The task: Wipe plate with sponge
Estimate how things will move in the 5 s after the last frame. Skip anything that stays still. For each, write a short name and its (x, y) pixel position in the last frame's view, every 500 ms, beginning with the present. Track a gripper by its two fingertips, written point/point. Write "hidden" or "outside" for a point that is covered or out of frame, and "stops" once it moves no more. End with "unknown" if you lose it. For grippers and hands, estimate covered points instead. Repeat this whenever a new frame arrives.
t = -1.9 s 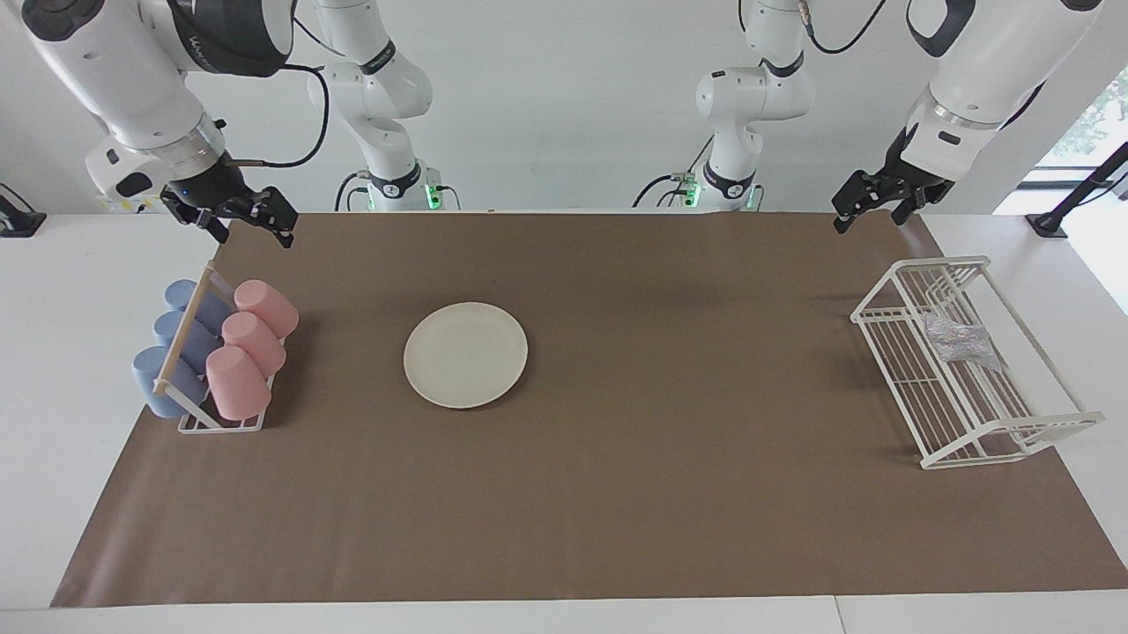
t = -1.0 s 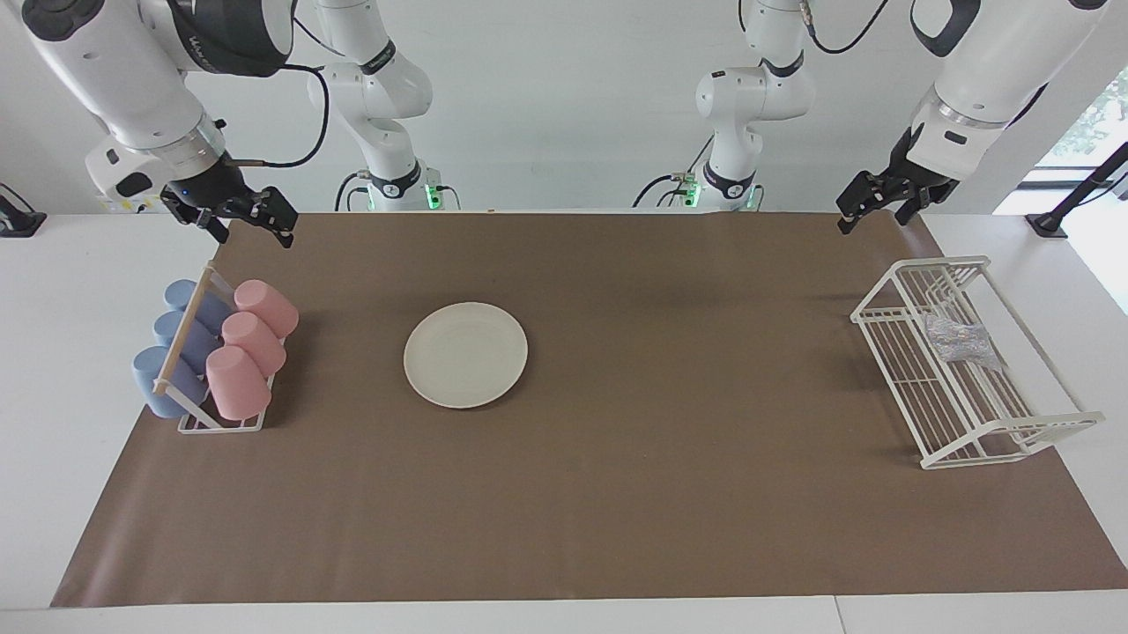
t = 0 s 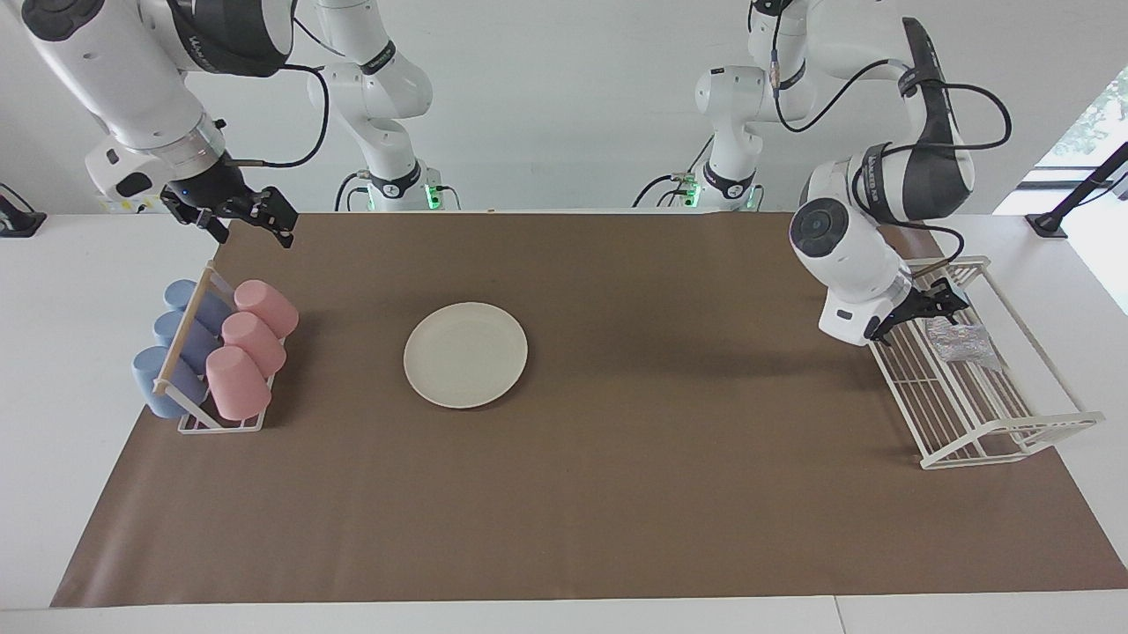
silver mesh sponge: (961, 342) (961, 342) (961, 342) (976, 343) (992, 345) (923, 323) (807, 301) (722, 290) (663, 276) (649, 266) (643, 275)
robot's left gripper: (891, 338)/(952, 317) (918, 353)/(978, 334) (929, 352)/(972, 338) (953, 346)/(957, 345) (973, 343)/(977, 342) (910, 320)/(913, 319) (815, 300)/(817, 299) (739, 288)/(740, 288) (683, 275)/(683, 276) (667, 265)/(667, 267) (665, 275)/(664, 276)
robot's right gripper: (227, 239)/(287, 243) (263, 239)/(325, 239) (316, 239)/(368, 252) (399, 248)/(436, 273) (527, 269)/(559, 300) (517, 292)/(553, 320) (524, 289)/(536, 331) (538, 272)/(545, 316) (567, 245)/(580, 290) (608, 266)/(620, 312) (618, 258)/(630, 303)

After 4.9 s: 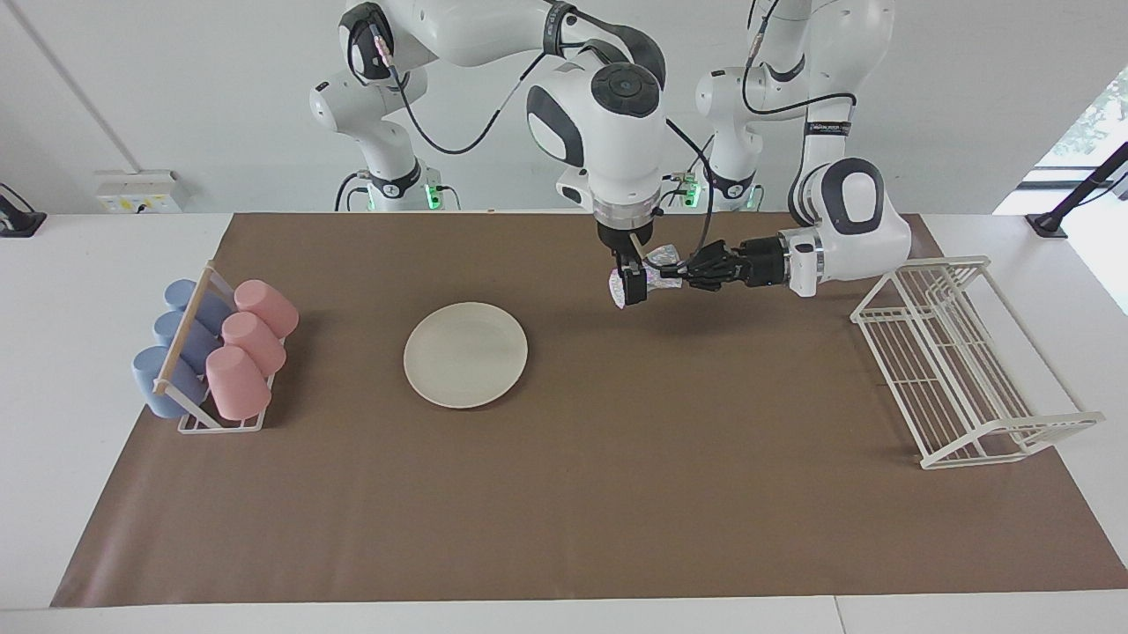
silver mesh sponge: (643, 275) (642, 276) (640, 278) (641, 278) (638, 282) (597, 298) (523, 330) (471, 350) (448, 355) (469, 351) (484, 350)
robot's left gripper: (664, 273)/(664, 275) (664, 276)/(663, 277) (662, 276)/(662, 277) (662, 276)/(662, 277) (663, 271)/(661, 281) (678, 263)/(670, 286) (705, 266)/(709, 285) (756, 268)/(783, 276) (816, 252)/(863, 250) (843, 233)/(897, 228) (834, 223)/(890, 216)
robot's right gripper: (619, 257)/(631, 302) (620, 260)/(632, 304) (626, 252)/(639, 294) (637, 277)/(640, 288) (638, 283)/(639, 287) (602, 296)/(603, 301) (501, 340)/(502, 344) (477, 353)/(477, 358) (433, 362)/(434, 366) (475, 359)/(475, 363) (489, 356)/(490, 360)

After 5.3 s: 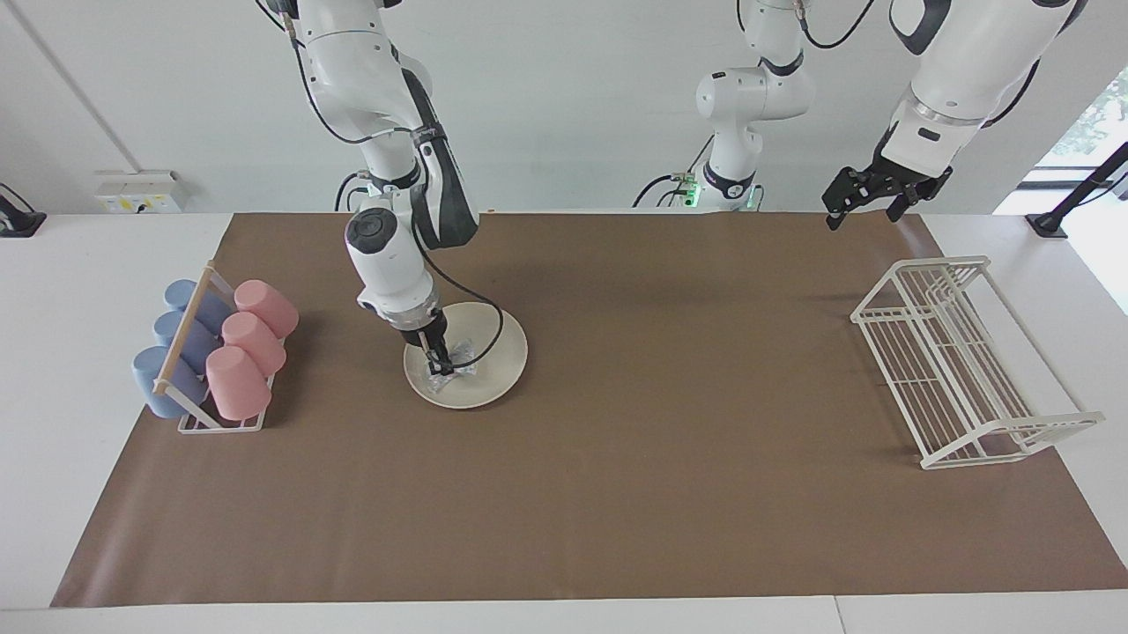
silver mesh sponge: (451, 361) (477, 352) (516, 333) (534, 301) (578, 257) (589, 255) (587, 259) stops
robot's left gripper: (836, 224)/(892, 216) (835, 226)/(891, 218) (833, 226)/(888, 219) (826, 226)/(880, 219) (775, 237)/(802, 245) (713, 244)/(723, 265) (628, 247)/(641, 272) (608, 244)/(619, 265) (607, 253)/(608, 254) stops
robot's right gripper: (446, 369)/(447, 373) (476, 360)/(477, 364) (512, 346)/(512, 350) (518, 305)/(519, 310) (573, 260)/(574, 264) (584, 258)/(585, 263) (583, 260)/(584, 265) (580, 264)/(581, 269) (580, 265)/(581, 269) (576, 260)/(580, 276) (515, 266)/(538, 306)

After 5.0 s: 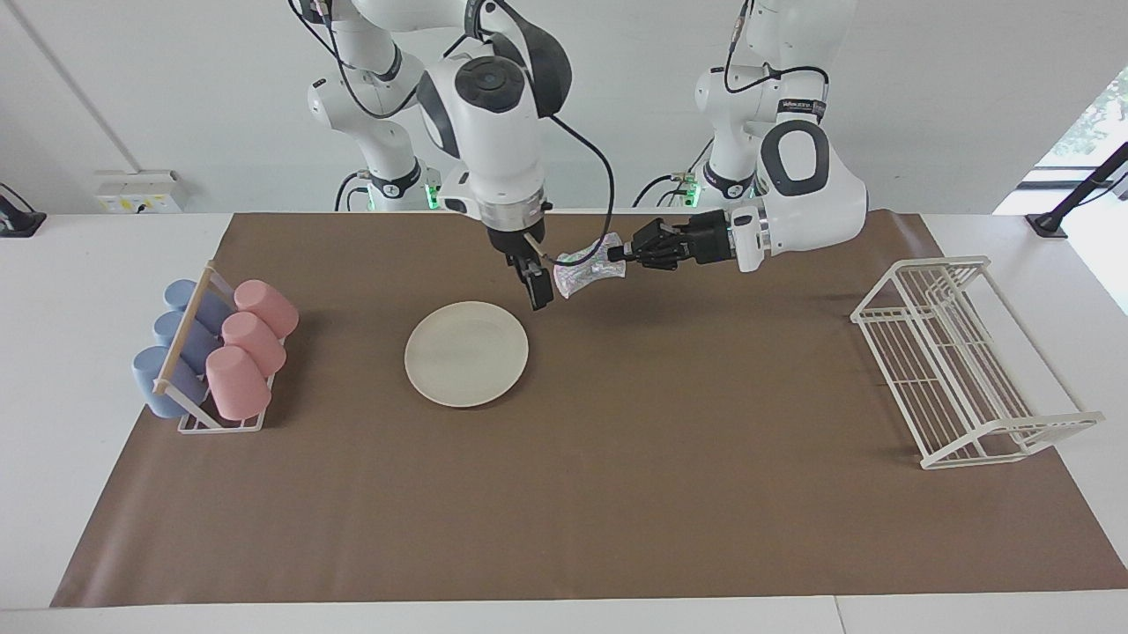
silver mesh sponge: (587, 266) (630, 281) (691, 296) (776, 298) (863, 296) (934, 300) (969, 327) (977, 344) (964, 356) stops
robot's left gripper: (612, 256)/(613, 257) (652, 270)/(653, 271) (706, 283)/(708, 284) (775, 286)/(778, 286) (861, 270)/(864, 269) (920, 287)/(923, 286) (946, 325)/(948, 324) (958, 341)/(960, 340) (941, 351)/(944, 350) (929, 362)/(956, 346) (898, 371)/(949, 339)
robot's right gripper: (515, 266)/(538, 306) (355, 278)/(402, 303) (290, 233)/(346, 249) (276, 222)/(336, 230) (276, 224)/(339, 223) (259, 223)/(323, 222) (243, 229)/(305, 230) stops

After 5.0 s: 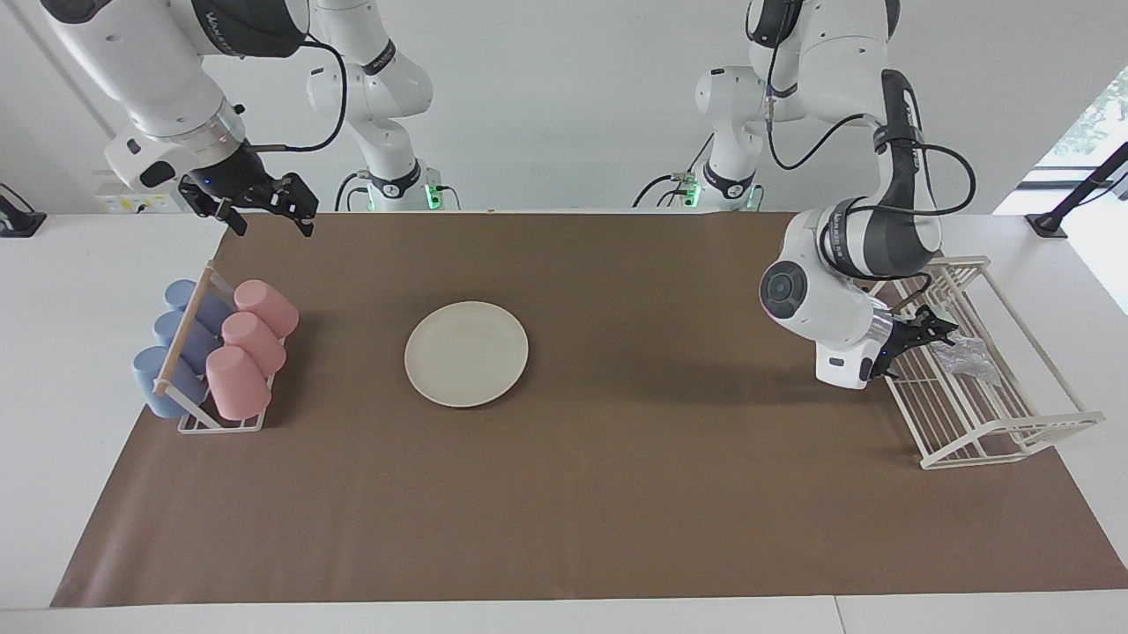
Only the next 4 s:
robot's left gripper: (898, 371)/(949, 339) (897, 341)/(950, 310) (890, 254)/(941, 232) (845, 230)/(897, 220) stops

